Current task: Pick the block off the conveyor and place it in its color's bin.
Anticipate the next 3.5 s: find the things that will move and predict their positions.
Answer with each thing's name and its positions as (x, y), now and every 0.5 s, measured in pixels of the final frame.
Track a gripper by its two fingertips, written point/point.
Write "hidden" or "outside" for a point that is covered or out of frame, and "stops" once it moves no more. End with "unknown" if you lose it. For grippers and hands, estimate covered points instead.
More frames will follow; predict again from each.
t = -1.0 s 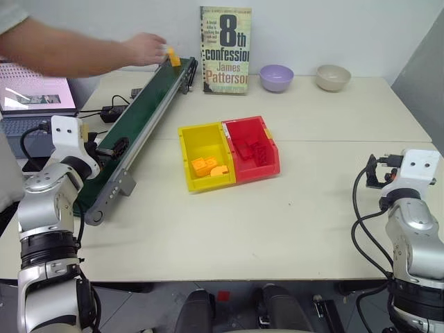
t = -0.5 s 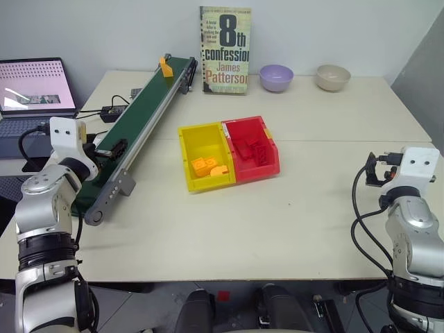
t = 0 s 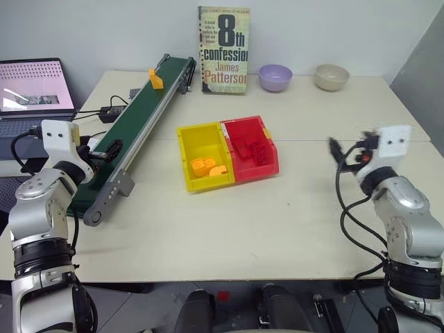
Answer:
orange-yellow toy block: (156, 80) (146, 94) (137, 108) (121, 124) (104, 139) (90, 151) (162, 122) (199, 134)
left gripper: (121, 142)/(90, 137) (124, 141)/(94, 136) (128, 140)/(98, 136) (124, 145)/(96, 139) (119, 147)/(91, 140) (114, 148)/(88, 142) (187, 125)/(173, 118) (220, 137)/(209, 128)
right gripper: (330, 138)/(365, 133) (287, 159)/(310, 138) (244, 179)/(256, 143) (245, 179)/(256, 143) (245, 179)/(256, 142) (245, 178)/(256, 142) (261, 165)/(281, 134) (263, 169)/(287, 141)

